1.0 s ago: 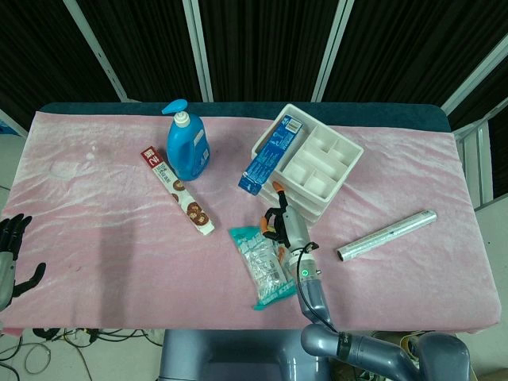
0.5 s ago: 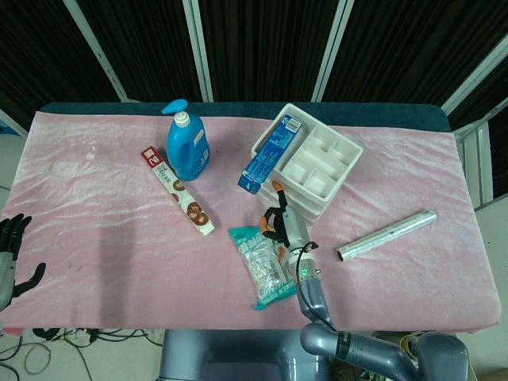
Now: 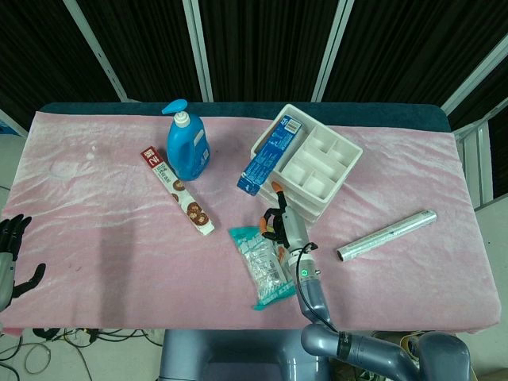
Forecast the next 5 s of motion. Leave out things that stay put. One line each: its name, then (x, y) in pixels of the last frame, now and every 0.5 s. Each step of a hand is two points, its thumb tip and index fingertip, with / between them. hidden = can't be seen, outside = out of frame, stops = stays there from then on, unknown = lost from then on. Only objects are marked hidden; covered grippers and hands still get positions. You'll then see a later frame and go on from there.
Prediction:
clear plastic drawer: (302, 168) (299, 171) (296, 174) (293, 177) (288, 181) (284, 186) (281, 191) (278, 195) (277, 198) stops
right robot hand: (263, 218)/(274, 183) (260, 221)/(271, 186) (256, 224)/(266, 189) (253, 227)/(262, 192) (249, 233)/(257, 196) (244, 239)/(252, 201) (242, 245)/(248, 207) (240, 251)/(246, 213) (240, 254)/(244, 216) (243, 265)/(246, 227) (248, 285)/(247, 246)

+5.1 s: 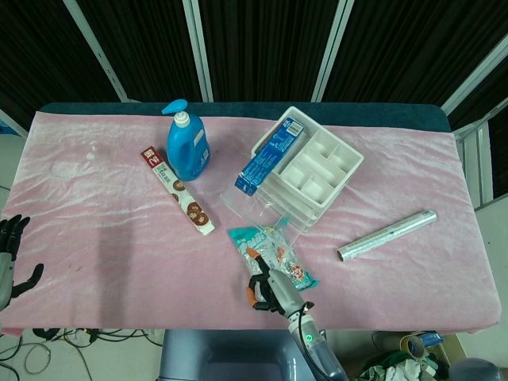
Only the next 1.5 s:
right robot hand: (249, 289)/(248, 250) (295, 299)/(289, 264) (365, 295)/(363, 257) (402, 289)/(412, 233)

